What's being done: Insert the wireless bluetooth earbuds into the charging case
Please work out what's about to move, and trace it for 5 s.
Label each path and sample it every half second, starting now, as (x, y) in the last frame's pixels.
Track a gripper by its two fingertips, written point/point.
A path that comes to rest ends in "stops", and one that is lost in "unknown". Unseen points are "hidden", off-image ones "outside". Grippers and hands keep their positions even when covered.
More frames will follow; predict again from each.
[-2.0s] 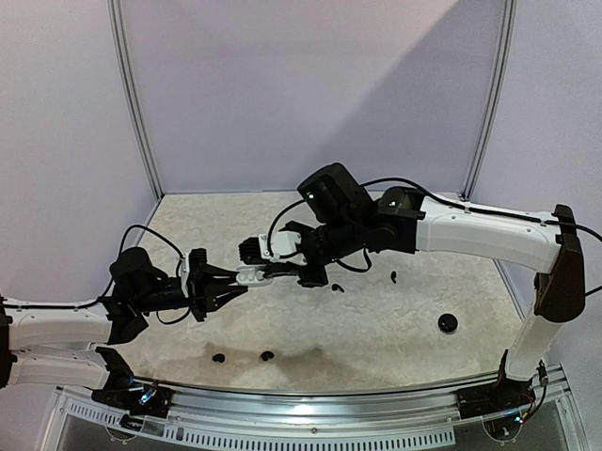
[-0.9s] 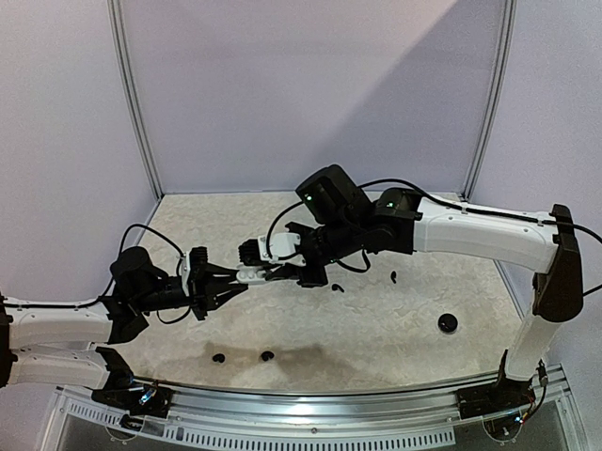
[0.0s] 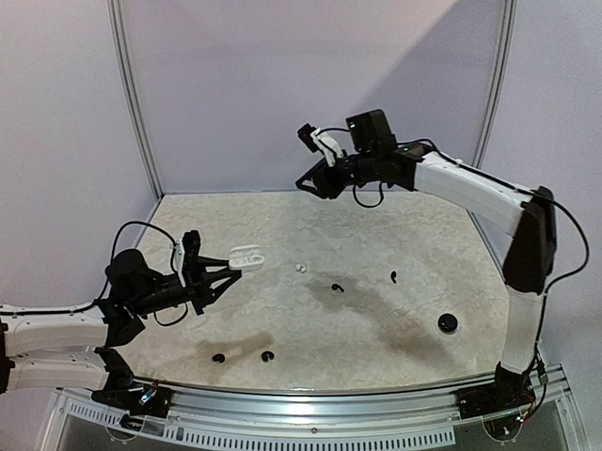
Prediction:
white earbud: (301, 269) hidden hidden hidden hidden hidden (316, 275) (316, 275) (315, 275) hidden hidden
robot's right gripper: (296, 186)/(305, 179) (294, 259)/(307, 249) (290, 271)/(301, 261) (297, 266)/(301, 262) (310, 270)/(314, 267) (309, 279)/(321, 271) (316, 251)/(324, 248) (327, 270)/(327, 270) (322, 279)/(322, 279) (312, 283)/(312, 283) (299, 290)/(306, 282)

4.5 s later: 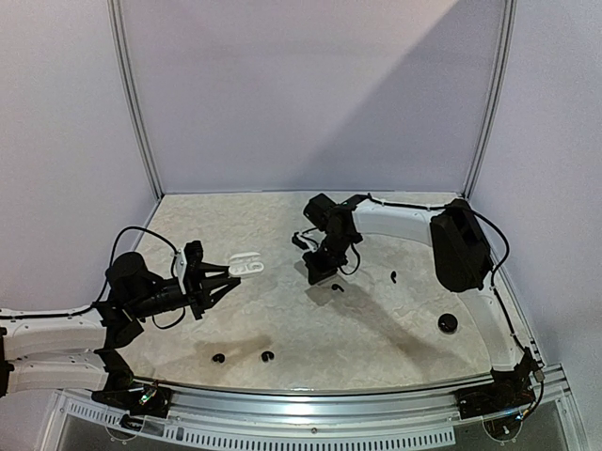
robot's right gripper: (311, 282)/(311, 282) (300, 290)/(306, 280) (312, 279)/(305, 258) (315, 283)/(308, 266) (319, 279)/(315, 270) (318, 279)/(316, 272) (326, 274)/(330, 269) (334, 266)/(344, 262) (329, 263)/(345, 258) (336, 266)/(336, 254) (343, 274)/(340, 266)

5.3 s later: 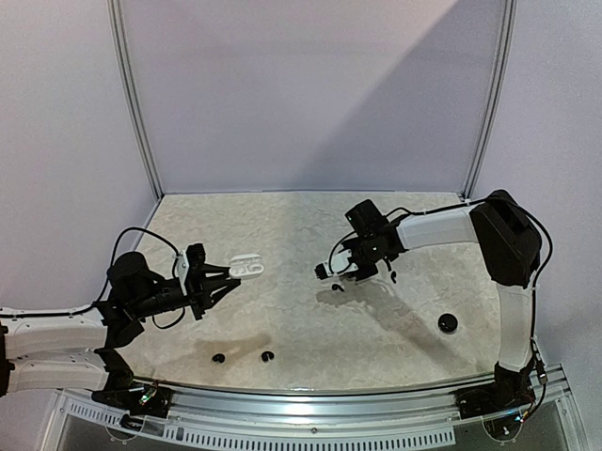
robot's right gripper: (344, 272)/(341, 264) (346, 271)/(343, 264) (342, 266)/(339, 260) (339, 261)/(338, 258) (352, 267)/(352, 266) (372, 280)/(372, 279) (372, 284)/(371, 278) (371, 284)/(371, 278) (372, 286)/(372, 279) (372, 283)/(372, 277) (374, 281)/(374, 281)

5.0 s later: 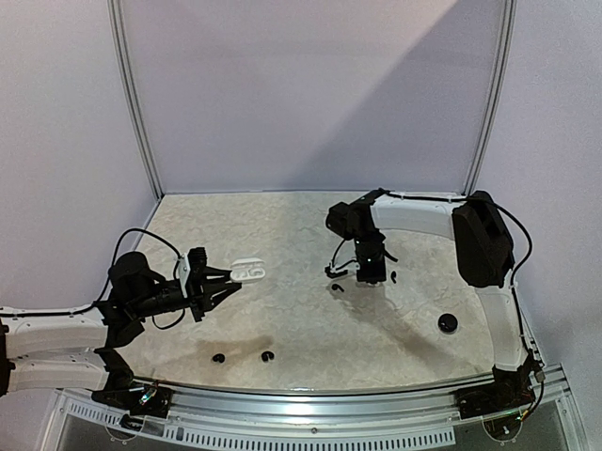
white charging case: (247, 271) (252, 267) (259, 261) (261, 263) (262, 264) (262, 264) (262, 266) (261, 267) (260, 264) stops
white earbud: (256, 272) (260, 269) (267, 264) (269, 266) (270, 266) (270, 267) (270, 269) (269, 270) hidden hidden hidden
white earbud: (371, 285) (341, 223) (274, 238) (254, 260) (251, 260) (250, 263) (250, 267) (249, 269) hidden hidden hidden
robot's left gripper: (237, 275)/(240, 284) (240, 275)/(243, 283) (248, 266)/(251, 275) stops
robot's right gripper: (374, 281)/(374, 281) (360, 231)/(361, 231) (276, 236)/(275, 235) (261, 261)/(261, 261) (256, 260)/(256, 259) (255, 263)/(254, 262) (256, 267)/(256, 266) (256, 267)/(255, 266) (257, 269)/(253, 259) (256, 270)/(253, 258) (255, 261)/(251, 246)

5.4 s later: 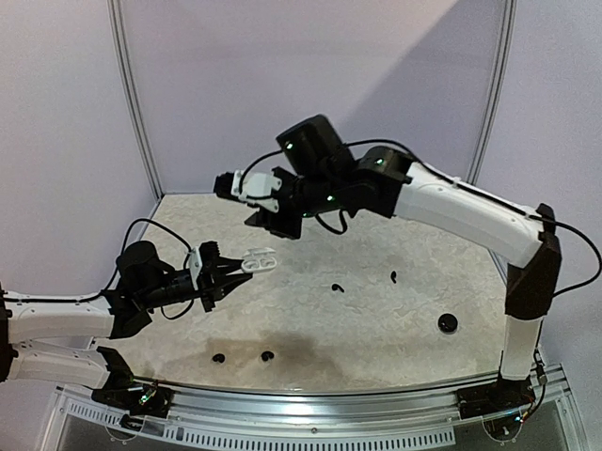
white charging case: (259, 261) (260, 266) (259, 266) (257, 267) (300, 233) (335, 250) (332, 257) stops
robot's left gripper: (248, 265)/(251, 274) (249, 266)/(252, 275) (249, 266)/(252, 275) (248, 262)/(253, 278) (239, 244)/(256, 285) (239, 244)/(256, 285) (240, 246)/(257, 287) (240, 244)/(256, 285) (149, 260)/(151, 288) (125, 296)/(128, 319) (132, 303)/(133, 312)
robot's right gripper: (246, 224)/(249, 208) (274, 258)/(274, 228) (265, 290)/(261, 259) (263, 273)/(262, 263) (312, 224)/(317, 222) (328, 252)/(333, 253) (321, 249)/(343, 251) (346, 203)/(372, 192) (354, 182)/(380, 163) (345, 187)/(369, 168) (343, 188)/(366, 169)

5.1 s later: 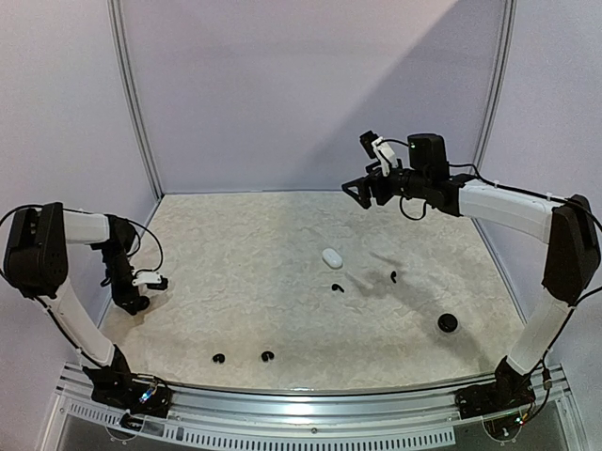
black oval charging case: (138, 304) (173, 256) (232, 227) (265, 214) (267, 217) (281, 229) (282, 231) (273, 226) stops
robot's left gripper: (133, 304)/(134, 312) (166, 258)/(167, 270) (250, 220)/(248, 236) (259, 202)/(258, 218) (255, 205)/(254, 220) (254, 195)/(259, 241) (238, 221)/(244, 247) (258, 230)/(258, 250) (264, 227)/(264, 241) (266, 229)/(266, 237) (267, 228)/(268, 236)
robot's right gripper: (343, 188)/(366, 170) (342, 163)/(364, 153) (285, 191)/(300, 191) (266, 218)/(277, 218) (264, 220)/(269, 219) (277, 224)/(281, 222) (293, 235)/(294, 228) (283, 236)/(281, 226) (281, 235)/(279, 225) (282, 238)/(280, 221) (280, 233)/(279, 225)

